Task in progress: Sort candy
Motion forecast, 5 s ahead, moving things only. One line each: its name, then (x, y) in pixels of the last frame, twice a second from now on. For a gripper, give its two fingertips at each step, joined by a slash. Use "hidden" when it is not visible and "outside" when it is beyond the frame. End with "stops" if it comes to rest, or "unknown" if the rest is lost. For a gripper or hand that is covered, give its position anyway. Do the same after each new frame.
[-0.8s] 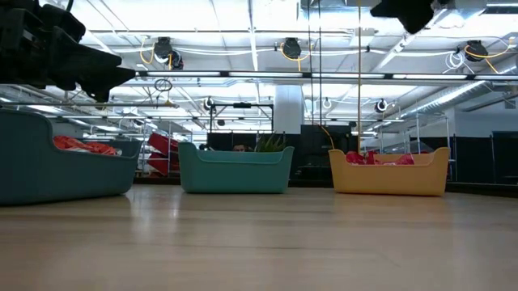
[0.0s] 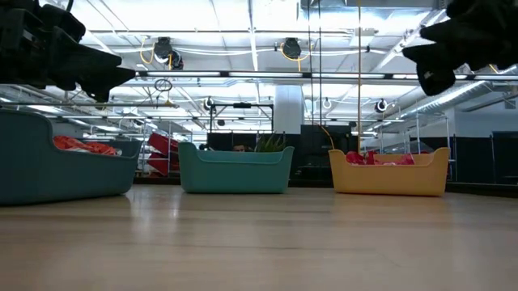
robot's left gripper: (134, 75)/(119, 62) (134, 75)/(119, 62) (134, 75)/(120, 63) (134, 75)/(120, 63) (137, 77)/(127, 66) (140, 80)/(139, 77) stops
robot's right gripper: (418, 36)/(403, 53) (437, 33)/(420, 47) (431, 58)/(415, 70) stops

